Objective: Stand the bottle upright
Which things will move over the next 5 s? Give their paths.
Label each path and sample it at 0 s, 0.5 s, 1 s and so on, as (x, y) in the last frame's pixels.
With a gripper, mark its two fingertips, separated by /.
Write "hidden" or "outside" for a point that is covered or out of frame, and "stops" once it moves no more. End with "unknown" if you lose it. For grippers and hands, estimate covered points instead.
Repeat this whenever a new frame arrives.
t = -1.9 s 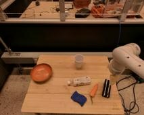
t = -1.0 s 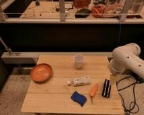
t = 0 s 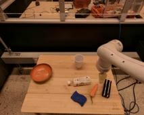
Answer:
robot's right gripper: (101, 82)/(96, 66) (95, 82)/(90, 67) (92, 84)/(87, 70) (89, 86)/(85, 71) (87, 87)/(83, 72) (85, 87)/(81, 73) (84, 88)/(80, 74) (83, 88)/(80, 74) (83, 88)/(80, 75) stops

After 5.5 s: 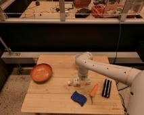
robot's right gripper: (82, 88)/(80, 75) (82, 88)/(80, 76) (81, 88)/(80, 77) (81, 87)/(80, 78) (81, 85)/(81, 80) (81, 85)/(81, 79) (82, 84)/(81, 79) (82, 83)/(81, 79) (82, 84)/(81, 78) (81, 83)/(81, 79) (81, 82)/(81, 80)

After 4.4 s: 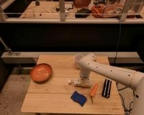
clear plastic bottle with white label: (81, 83) (81, 82) (81, 82) (81, 81) (81, 81) (82, 80) (82, 79) (83, 78) (83, 77) (84, 76) (84, 75)
robot's right gripper: (81, 83)/(81, 79) (81, 82)/(81, 80) (81, 82)/(81, 79) (81, 81)/(81, 79) (82, 80)/(81, 78) (82, 80)/(82, 78) (83, 81)/(82, 76) (84, 79)/(84, 76) (85, 78)/(84, 75) (85, 76)/(85, 74) (85, 75)/(85, 74)

